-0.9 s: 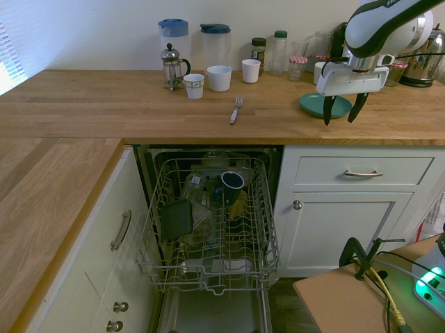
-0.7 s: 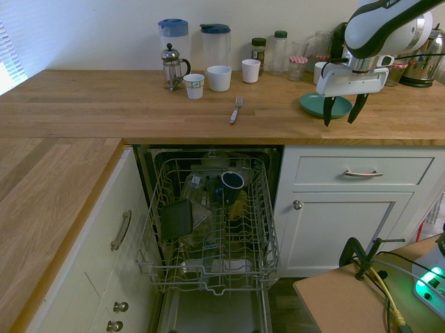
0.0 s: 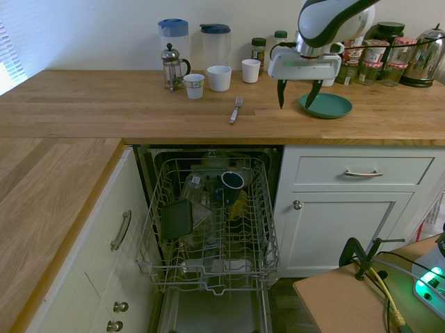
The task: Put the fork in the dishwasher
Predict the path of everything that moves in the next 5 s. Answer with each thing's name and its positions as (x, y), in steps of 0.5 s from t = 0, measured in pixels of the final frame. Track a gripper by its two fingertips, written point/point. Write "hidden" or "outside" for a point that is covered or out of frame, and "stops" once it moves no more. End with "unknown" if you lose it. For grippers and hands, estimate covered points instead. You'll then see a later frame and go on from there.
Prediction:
white-handled fork: (236, 110) (236, 110) (236, 110) (236, 110) (236, 110) (235, 110) (234, 110) (235, 107) (237, 97) (237, 116) (237, 134)
robot gripper: (282, 108)/(307, 108) (246, 103)/(271, 104) (227, 105)/(250, 108) (225, 108)/(248, 111) (224, 111)/(245, 113) (224, 111)/(241, 112) (227, 111)/(236, 112) (232, 108)/(236, 108) (236, 98)/(239, 99) (235, 117)/(239, 117) (234, 135)/(239, 136)

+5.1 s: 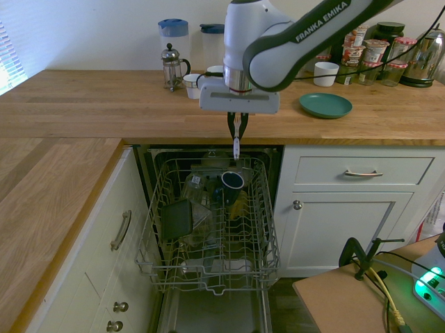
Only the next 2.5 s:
white-handled fork: (237, 139) (238, 187) (243, 219) (237, 232) (235, 240) (229, 251)
robot gripper: (234, 140)/(239, 141) (236, 183)/(241, 184) (239, 213)/(245, 212) (233, 227)/(240, 226) (232, 230)/(241, 230) (229, 230)/(245, 230)

